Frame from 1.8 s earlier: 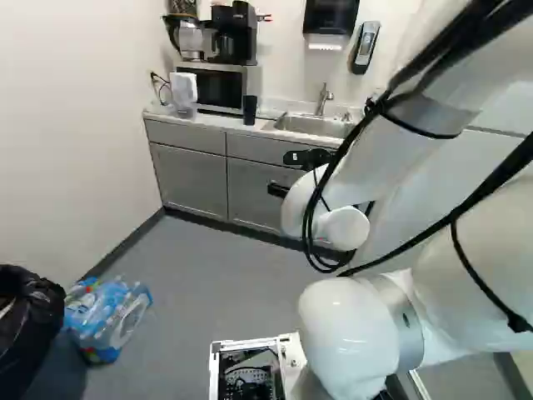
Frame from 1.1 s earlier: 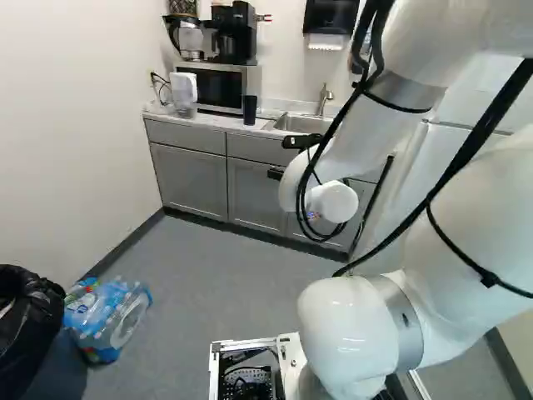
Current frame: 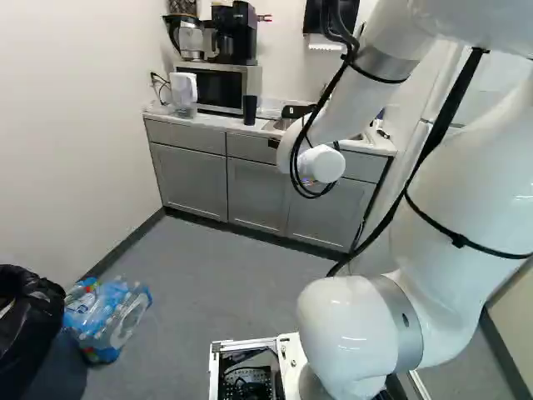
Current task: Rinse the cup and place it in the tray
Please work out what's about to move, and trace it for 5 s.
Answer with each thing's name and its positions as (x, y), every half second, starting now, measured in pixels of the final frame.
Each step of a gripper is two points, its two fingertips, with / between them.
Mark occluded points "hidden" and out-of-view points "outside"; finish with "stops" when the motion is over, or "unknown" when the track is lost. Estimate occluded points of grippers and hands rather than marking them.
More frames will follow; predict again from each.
robot gripper: (272, 142)/(315, 148) (272, 132)/(314, 139) (272, 126)/(314, 132) (272, 119)/(313, 124) (272, 112)/(312, 117) (272, 106)/(312, 111) (272, 100)/(312, 105) (272, 93)/(311, 98) (272, 88)/(311, 93) stops

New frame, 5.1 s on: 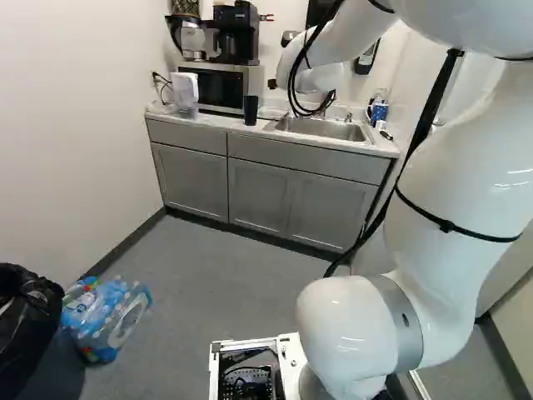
dark plastic cup: (251, 110) (242, 112) (236, 114) (229, 116) (222, 118) (236, 120) (241, 122) (242, 124) stops
metal faucet handle: hidden hidden hidden hidden hidden hidden (343, 93) (348, 94) (354, 96) (358, 97) (358, 97)

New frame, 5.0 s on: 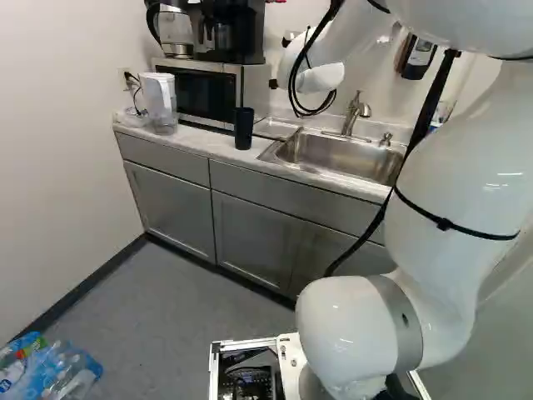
robot gripper: (273, 85)/(312, 90) (281, 86)/(318, 91) (290, 88)/(326, 93) (299, 90)/(334, 95) (306, 91)/(341, 96) (312, 92)/(346, 97) (316, 93)/(350, 97) (319, 93)/(353, 97) (322, 92)/(355, 97) (325, 89)/(357, 94) (326, 86)/(359, 91)

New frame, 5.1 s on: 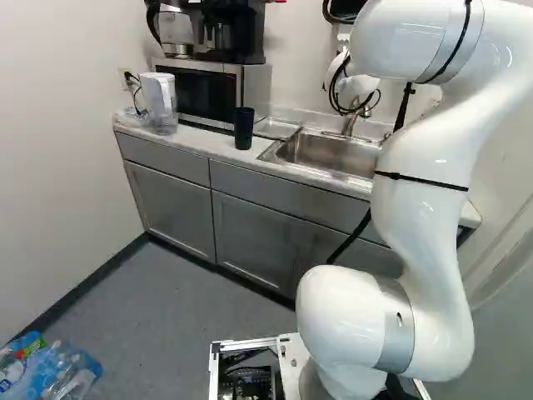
robot gripper: (326, 85)/(359, 90) (327, 82)/(359, 87) (325, 82)/(358, 87) (319, 84)/(353, 89) (313, 96)/(350, 102) (313, 112)/(351, 119) (314, 128)/(353, 136) (318, 131)/(357, 138) (321, 133)/(361, 140) (325, 135)/(365, 142) (328, 136)/(367, 142)

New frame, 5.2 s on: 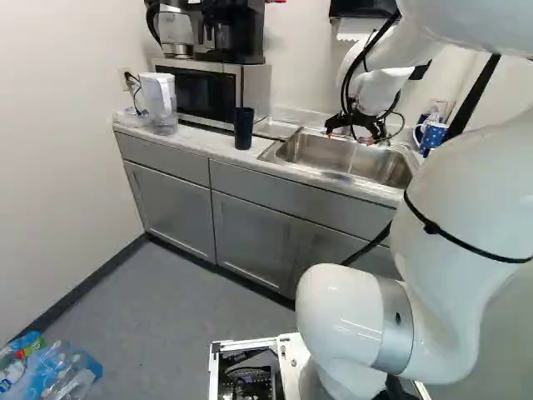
robot gripper: (329, 136)/(368, 142) (319, 134)/(358, 141) (306, 134)/(345, 141) (294, 136)/(334, 142) (280, 136)/(320, 141) (267, 136)/(307, 140) (253, 135)/(293, 139) (242, 134)/(281, 136) (231, 132)/(269, 134) stops

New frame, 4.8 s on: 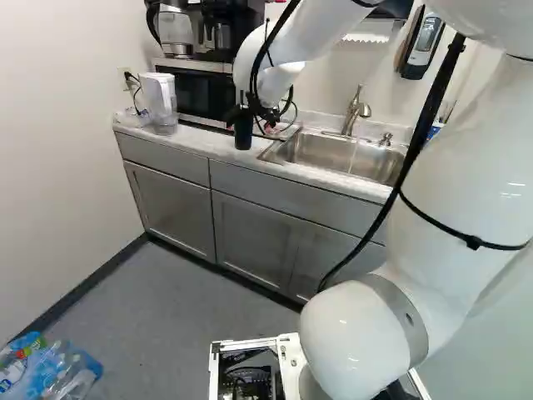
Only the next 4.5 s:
dark plastic cup: (243, 128) (243, 128) (243, 128) (243, 128) (243, 128) (243, 128) (243, 128) (243, 128) (244, 128) (250, 118)
robot gripper: (230, 131)/(268, 133) (228, 130)/(266, 135) (227, 128)/(265, 134) (227, 127)/(264, 133) (227, 126)/(263, 132) (226, 126)/(262, 131) (227, 127)/(261, 131) (233, 127)/(255, 130) (235, 127)/(254, 129) (241, 118)/(260, 120)

